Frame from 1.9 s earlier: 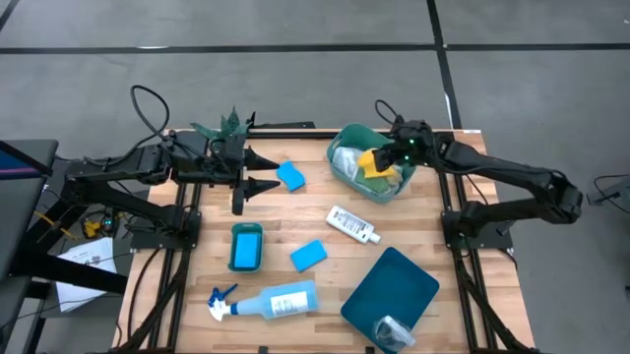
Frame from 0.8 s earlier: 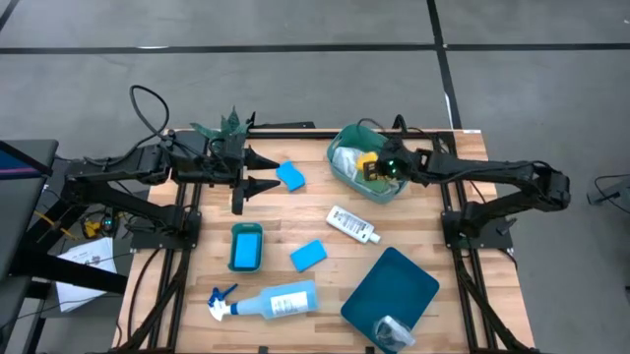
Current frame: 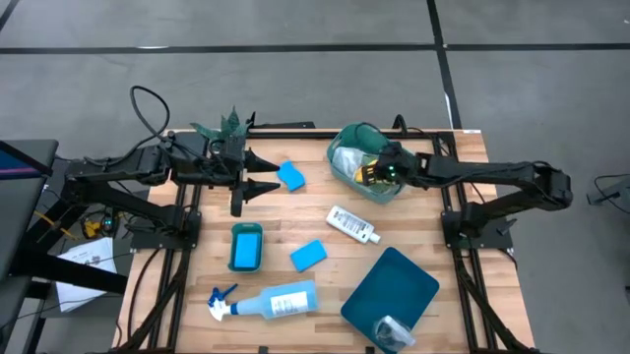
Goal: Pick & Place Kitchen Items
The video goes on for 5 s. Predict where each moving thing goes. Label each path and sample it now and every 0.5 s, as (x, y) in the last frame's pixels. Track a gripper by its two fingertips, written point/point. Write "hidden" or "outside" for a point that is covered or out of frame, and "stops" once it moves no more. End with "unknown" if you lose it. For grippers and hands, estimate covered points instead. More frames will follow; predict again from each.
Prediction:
robot's left gripper: (281, 169)/(281, 184) (281, 169)/(281, 184) (281, 169)/(281, 184) (281, 169)/(281, 184) (274, 166)/(282, 175) (281, 187)/(293, 187) (285, 186)/(297, 182) (279, 186)/(289, 178) (282, 186)/(290, 178) (282, 180)/(288, 173) (282, 181)/(288, 174)
robot's right gripper: (372, 166)/(372, 166) (384, 144)/(384, 144) (394, 146)/(394, 146) (392, 151)/(394, 149) (390, 153)/(395, 147) (390, 153)/(395, 148) (393, 155)/(397, 151) (403, 155)/(406, 150) stops

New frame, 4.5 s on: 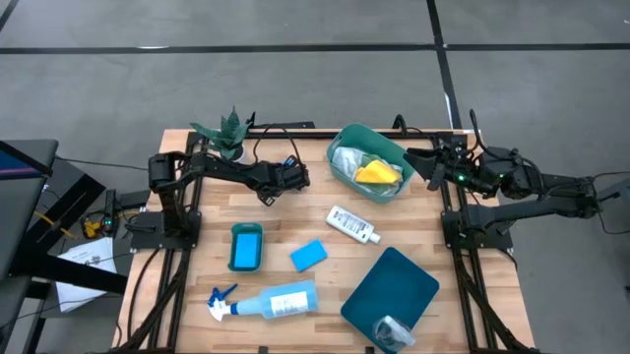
blue sponge: (290, 176) (291, 176) (291, 177) (292, 178) (295, 181) (289, 183) (270, 198) (252, 217) (245, 233) (247, 237) (248, 242)
robot's left gripper: (282, 180)/(288, 173) (282, 181)/(288, 174) (281, 182)/(287, 176) (283, 181)/(285, 179) (291, 182)/(291, 182) (283, 181)/(283, 181) (258, 198)/(258, 198) (242, 216)/(242, 216) (236, 231)/(236, 231) (238, 244)/(238, 244) (239, 244)/(239, 244)

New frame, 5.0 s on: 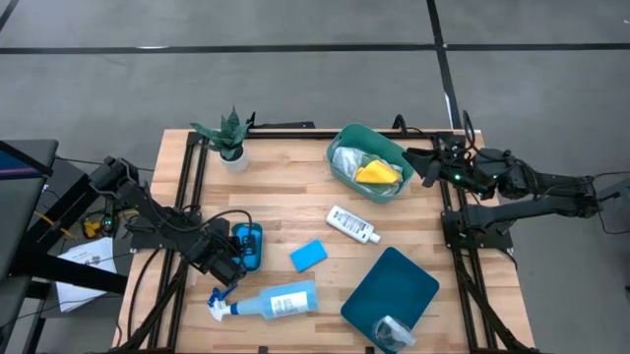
robot's left gripper: (239, 244)/(239, 244) (239, 243)/(239, 243) (240, 244)/(240, 244) (242, 245)/(245, 245) (240, 245)/(246, 245) (231, 256)/(235, 255) (230, 259)/(230, 259) (228, 262)/(228, 262) (228, 259)/(229, 259) (240, 241)/(241, 241) (251, 235)/(252, 235)

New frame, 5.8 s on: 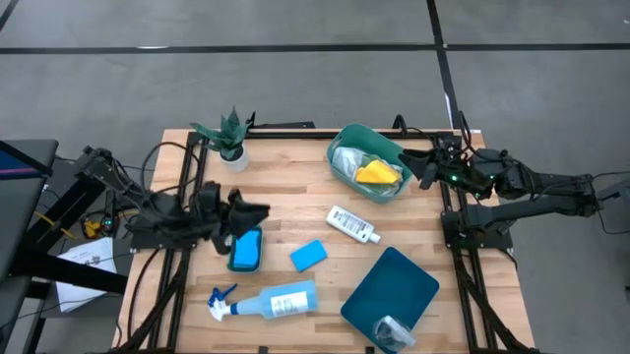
robot's left gripper: (271, 207)/(270, 212) (304, 181)/(305, 189) (299, 234)/(304, 241) (304, 242)/(309, 249) (302, 245)/(307, 251) (303, 245)/(308, 252) (303, 247)/(307, 254) (302, 249)/(306, 256) (304, 250)/(308, 257) stops

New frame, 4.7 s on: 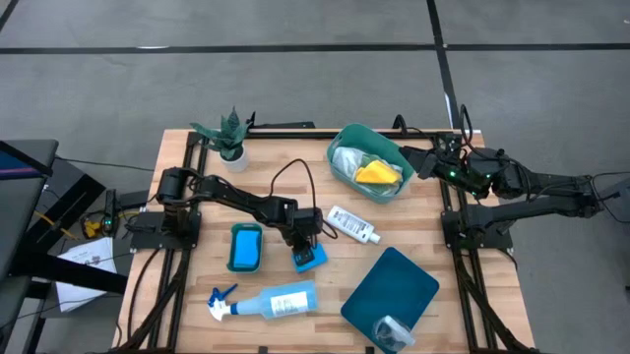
blue sponge: (309, 257) (310, 256) (312, 254) (315, 252) (319, 248) (321, 244) (315, 240) (309, 235) (304, 234) (301, 242) (291, 246)
robot's left gripper: (304, 253)/(305, 255) (307, 253)/(307, 253) (309, 248)/(309, 248) (310, 248)/(310, 248) (316, 245)/(316, 245) (316, 241)/(316, 241) (313, 241)/(313, 241) (305, 240)/(305, 240) (296, 231)/(296, 231) (291, 241)/(291, 241) (283, 247)/(283, 247)
robot's right gripper: (399, 149)/(403, 148) (399, 149)/(403, 148) (399, 149)/(403, 148) (399, 149)/(403, 148) (394, 159)/(399, 155) (394, 163)/(400, 159) (393, 165)/(399, 160) (392, 170)/(396, 164) (392, 164)/(397, 158) stops

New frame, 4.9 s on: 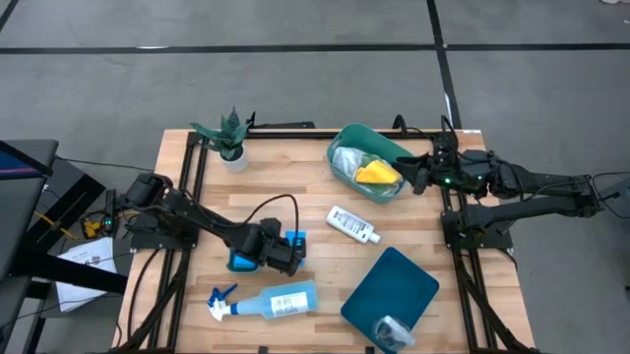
blue sponge: (294, 248) (279, 239) (260, 240) (251, 242) stops
robot's left gripper: (286, 247)/(286, 247) (271, 239)/(271, 239) (249, 240)/(249, 240) (242, 243)/(242, 243) (237, 244)/(237, 244) (236, 243)/(236, 243) (235, 244)/(235, 244) (238, 246)/(238, 246) stops

